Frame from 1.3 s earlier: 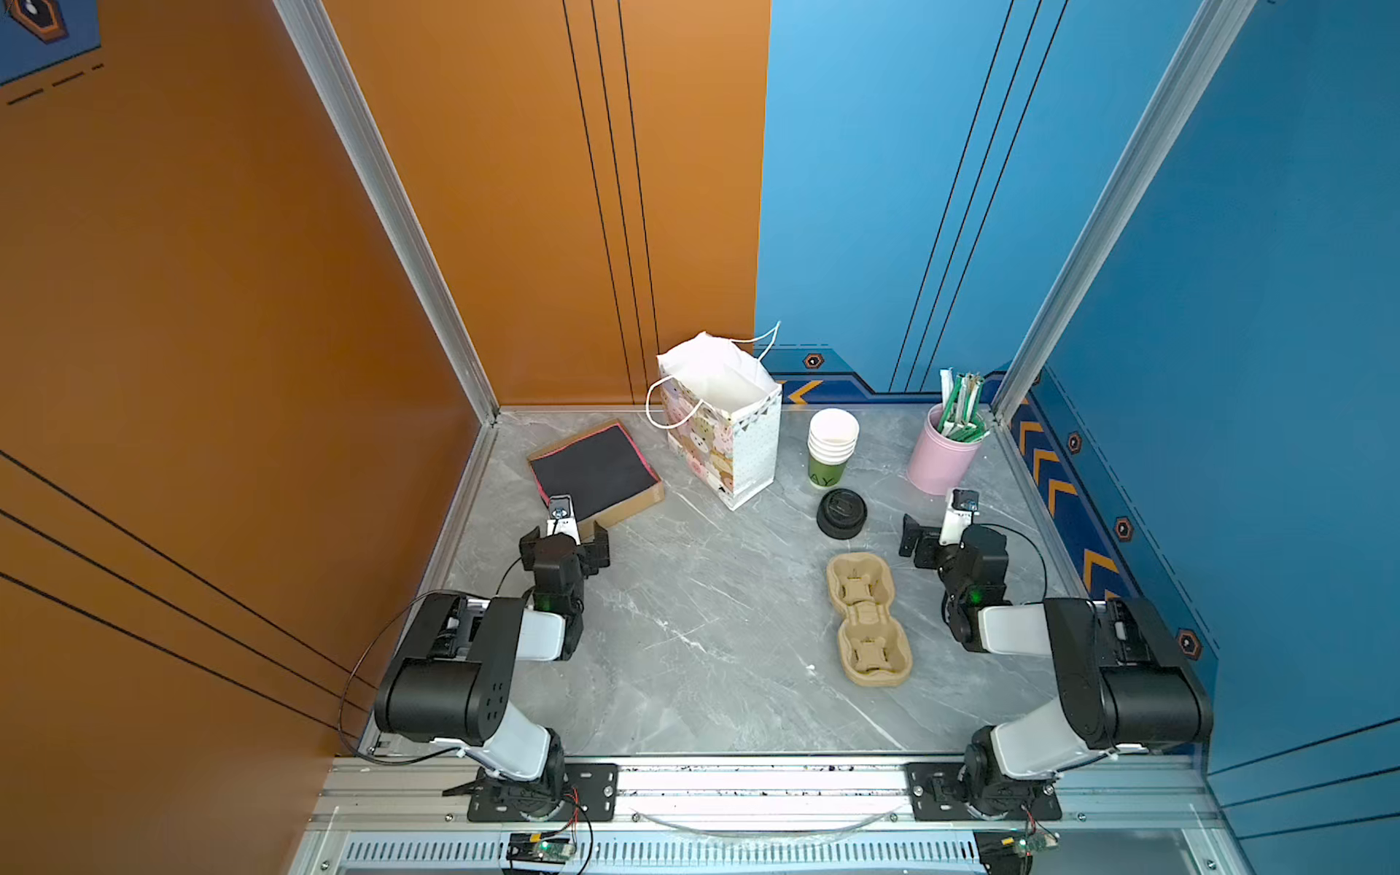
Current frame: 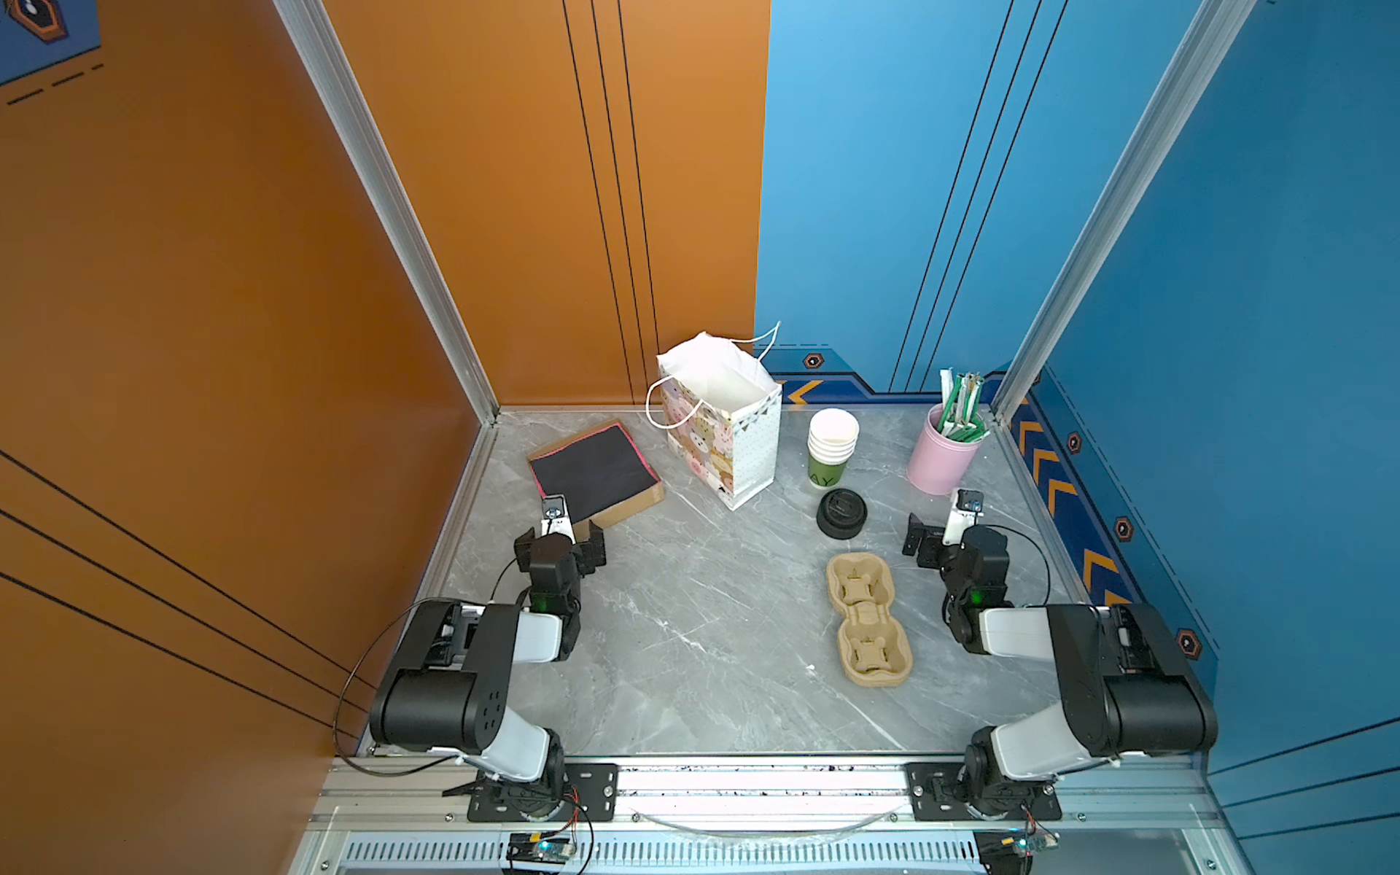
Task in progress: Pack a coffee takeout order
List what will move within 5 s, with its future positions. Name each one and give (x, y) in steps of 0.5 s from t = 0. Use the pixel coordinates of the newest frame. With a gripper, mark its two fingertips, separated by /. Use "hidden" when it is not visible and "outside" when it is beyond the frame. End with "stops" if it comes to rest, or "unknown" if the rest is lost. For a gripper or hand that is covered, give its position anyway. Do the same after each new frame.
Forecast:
stack of green paper cups: (829, 451) (829, 451) (829, 451) (829, 451) (829, 451) (829, 451) (829, 449) (831, 448) (830, 446) (824, 449) (802, 472)
white paper cup: (831, 440) (831, 440) (831, 440) (831, 440) (831, 440) (831, 440) (831, 438) (833, 436) (832, 433) (826, 435) (804, 456)
robot's left gripper: (536, 530)/(589, 523) (526, 494)/(587, 485) (637, 522)/(689, 544) (663, 530)/(710, 568) (660, 530)/(707, 568) (660, 530)/(707, 568) (660, 530)/(707, 569) (658, 529)/(705, 567) (658, 529)/(705, 568) (659, 525)/(712, 551) (696, 514)/(739, 518)
robot's right gripper: (912, 517)/(966, 523) (933, 463)/(996, 469) (863, 413)/(912, 414) (847, 426)/(874, 427) (854, 419)/(867, 420) (857, 418)/(863, 419) (855, 423)/(860, 423) (856, 423)/(858, 423) (861, 421)/(863, 422) (856, 414)/(858, 415) (833, 440)/(834, 440)

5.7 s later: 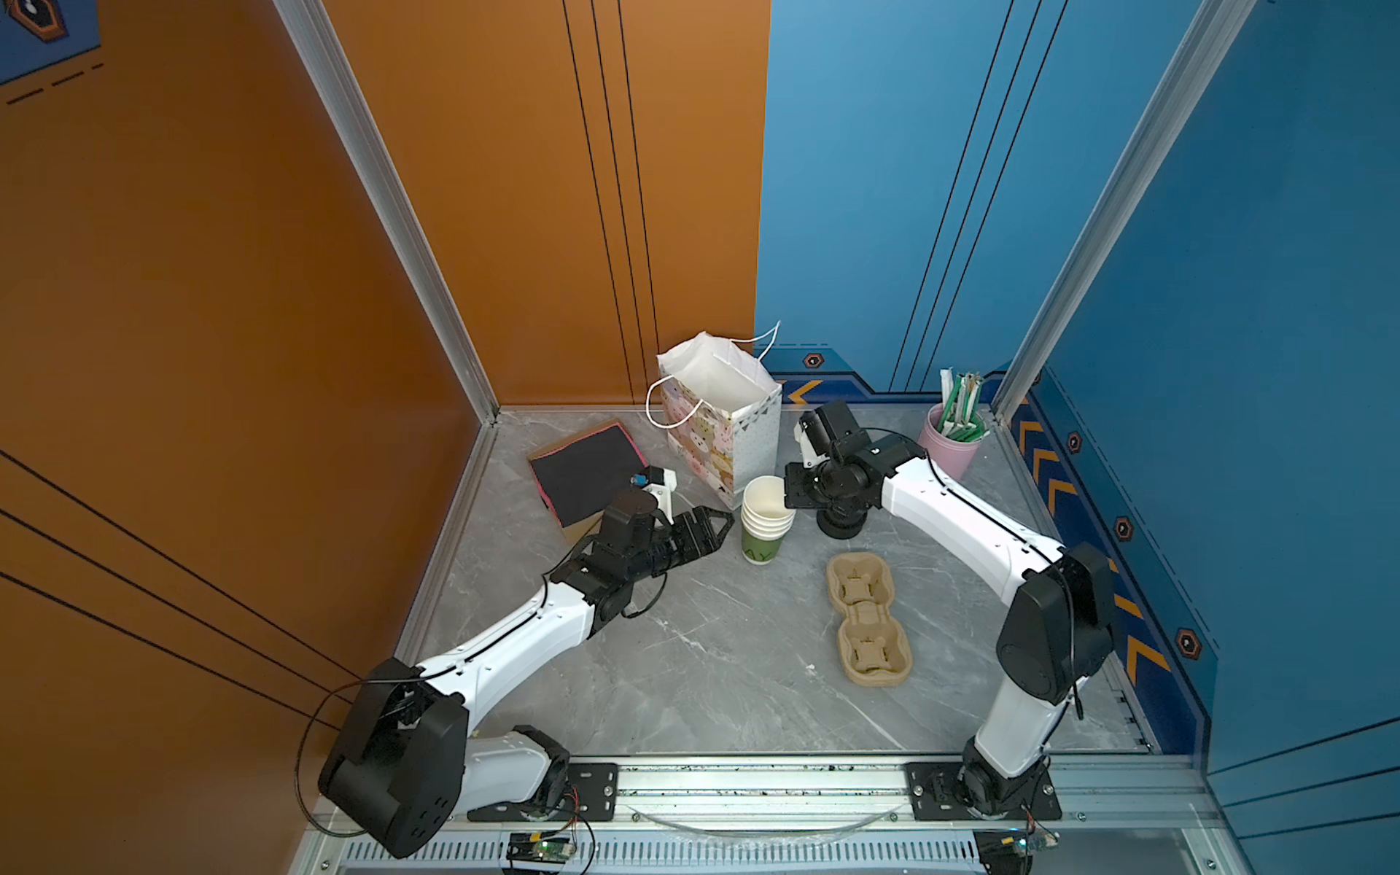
white paper cup: (766, 510) (755, 523) (755, 525) (755, 525) (755, 525) (754, 521) (751, 517) (758, 485) (756, 493) (733, 589) (724, 633)
robot's left gripper: (705, 532)/(733, 519) (706, 541)/(732, 526) (708, 546)/(734, 531) (709, 544)/(734, 528) (709, 546)/(734, 531) (708, 542)/(739, 531) (708, 564)/(743, 558) (705, 559)/(742, 553) (660, 526)/(708, 515) (612, 528)/(659, 516) (622, 533)/(670, 532)
robot's right gripper: (790, 494)/(792, 494) (779, 505)/(780, 505) (777, 509)/(778, 509) (776, 509)/(777, 509) (775, 509)/(777, 509) (778, 507)/(780, 507) (777, 502)/(778, 502) (783, 475)/(784, 475) (789, 460)/(791, 460) (743, 584)/(744, 583) (744, 614)/(746, 613)

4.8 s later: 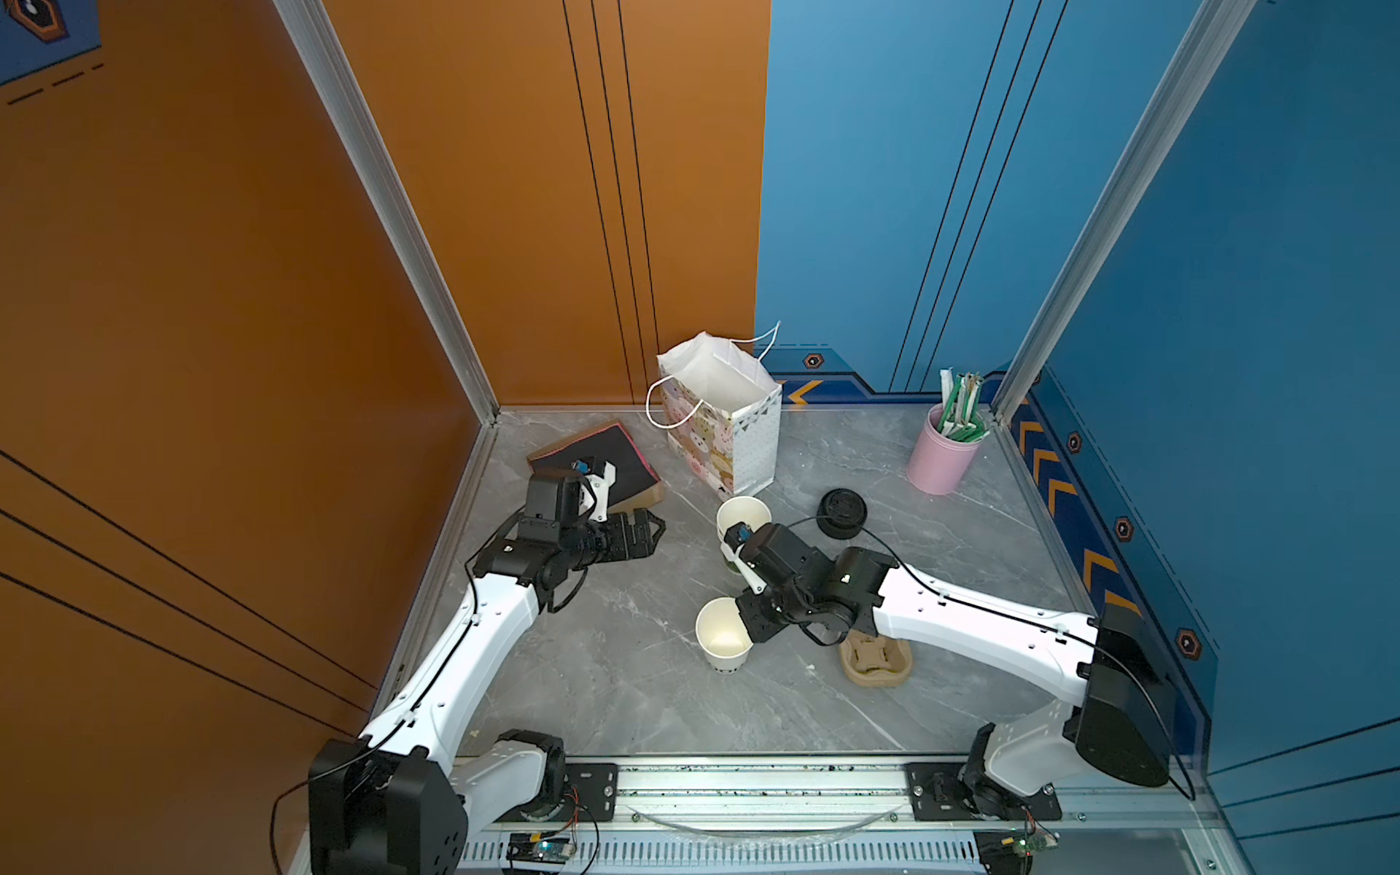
stack of green paper cups: (744, 536) (744, 536) (744, 536) (744, 536) (744, 536) (744, 536) (754, 527) (792, 478) (803, 457) stops
robot's right gripper: (742, 610)/(744, 608) (737, 617)/(746, 612) (721, 570)/(773, 546) (720, 522)/(773, 503) (716, 527)/(768, 508) (716, 537)/(766, 517) (729, 531)/(772, 515) (777, 472)/(819, 466) (784, 442)/(830, 438) (796, 410)/(847, 406) (836, 464)/(891, 456)

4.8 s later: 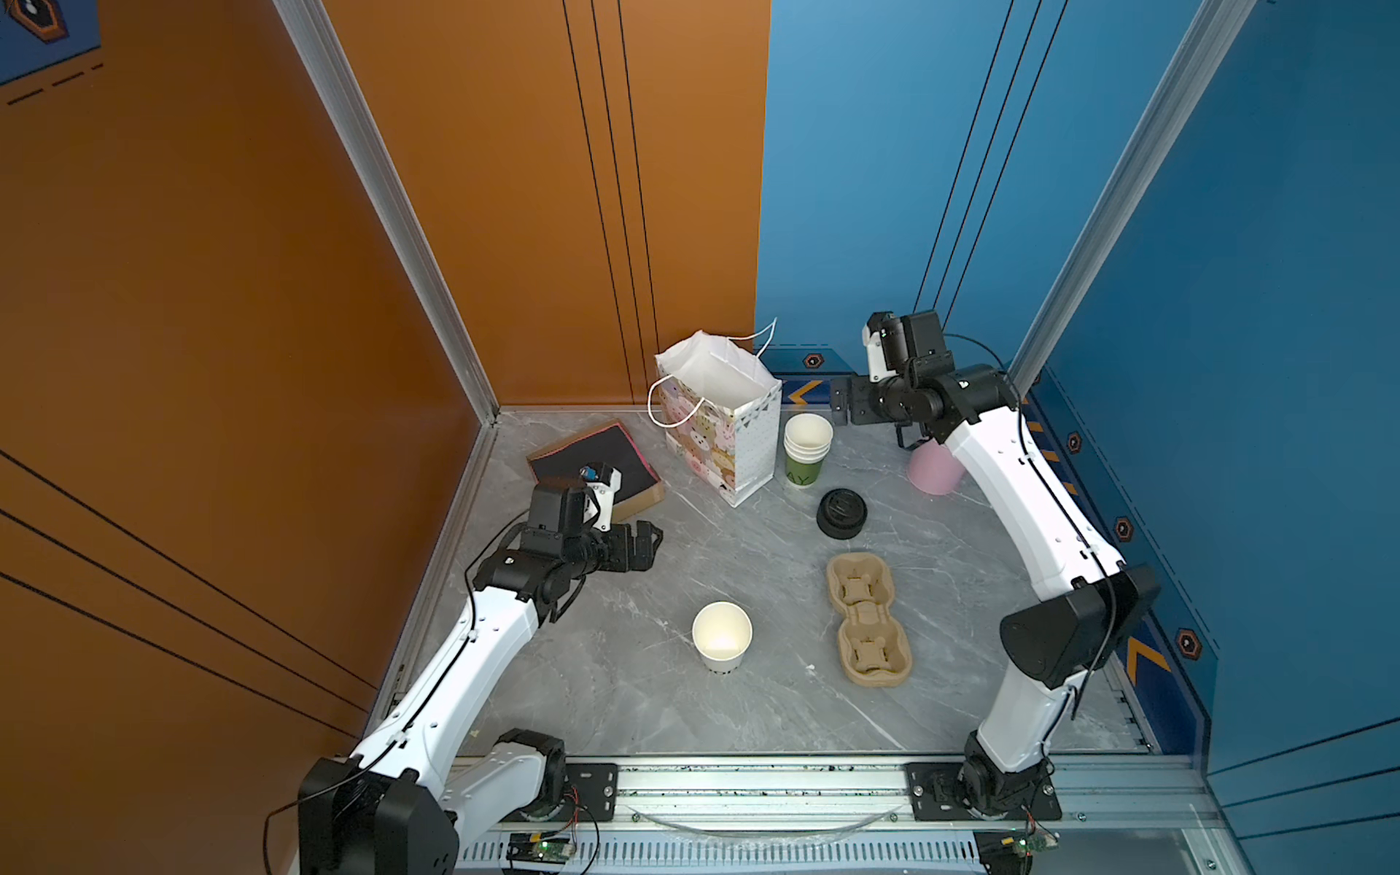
black cup lid: (842, 507) (842, 507) (842, 507) (842, 507) (841, 499) (839, 486) (803, 500) (775, 539) (748, 583) (722, 628) (723, 631)
robot's right gripper: (831, 401)/(890, 396) (828, 509)/(880, 501) (825, 514)/(866, 507) (826, 508)/(862, 502) (828, 506)/(862, 501) (837, 487)/(873, 482) (800, 494)/(838, 483) (736, 585)/(768, 558) (718, 635)/(746, 601) (714, 642)/(741, 606) (713, 649)/(738, 612)

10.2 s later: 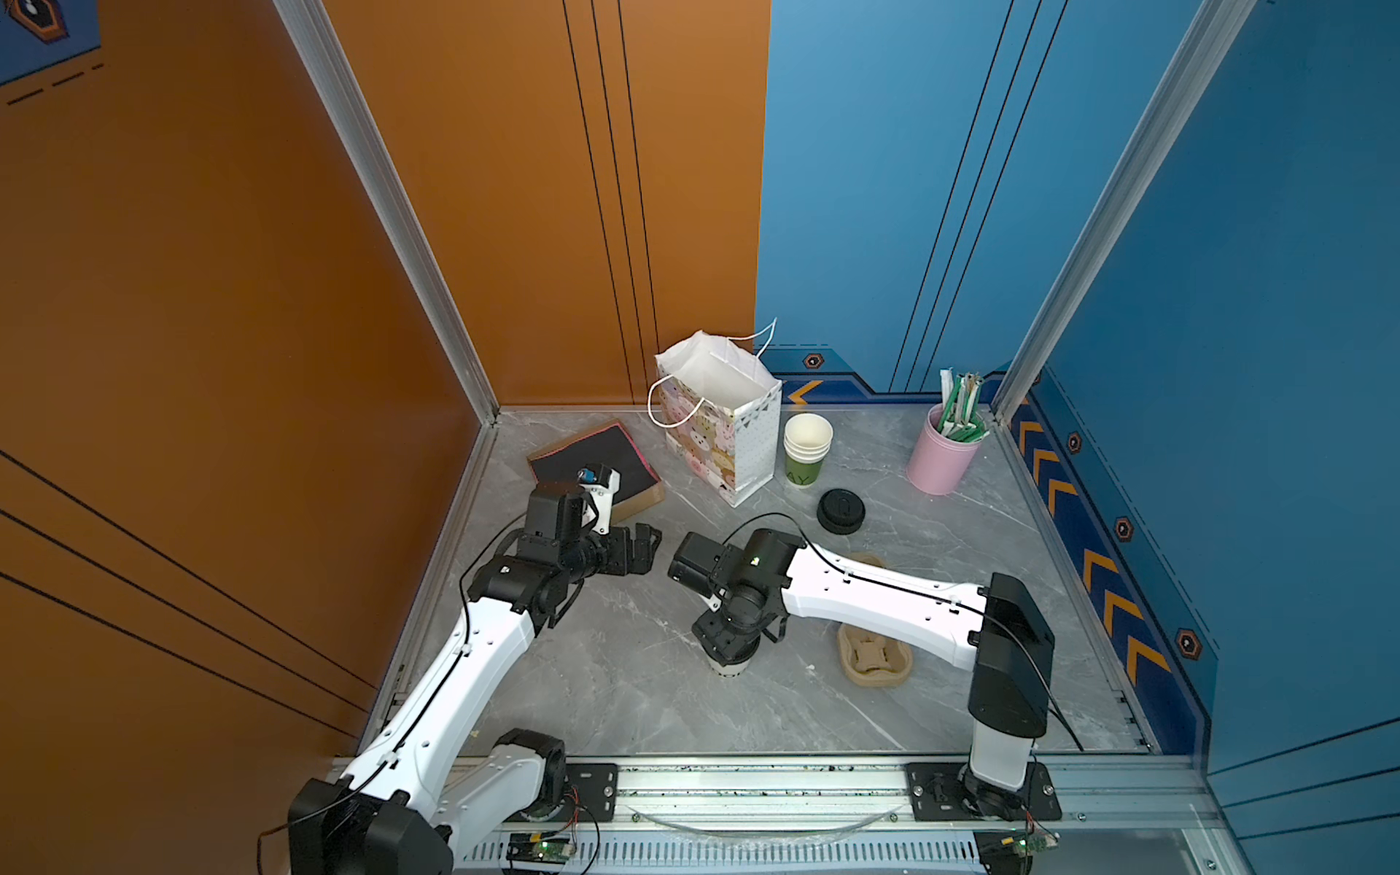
white paper cup: (726, 641) (733, 639) (737, 636) (746, 630) (752, 628) (754, 628) (764, 642) (773, 651) (775, 644) (773, 637) (770, 634)
black cup lid: (726, 637) (733, 634) (737, 632) (746, 623) (752, 621) (754, 623) (757, 622) (762, 619) stops
robot's left gripper: (608, 532)/(659, 536) (613, 545)/(662, 542) (625, 550)/(672, 546) (662, 581)/(700, 575) (696, 612)/(729, 609) (707, 613)/(739, 610) (708, 612)/(742, 611) (705, 617)/(741, 619) (698, 609)/(738, 612) (685, 592)/(726, 594) (692, 582)/(732, 585)
robot's right gripper: (715, 649)/(748, 618) (718, 648)/(753, 617) (724, 644)/(757, 615) (731, 635)/(763, 609) (740, 633)/(772, 608) (741, 634)/(774, 607) (742, 633)/(778, 606) (744, 631)/(779, 607) (747, 616)/(782, 595) (759, 617)/(792, 597) (757, 626)/(789, 601)

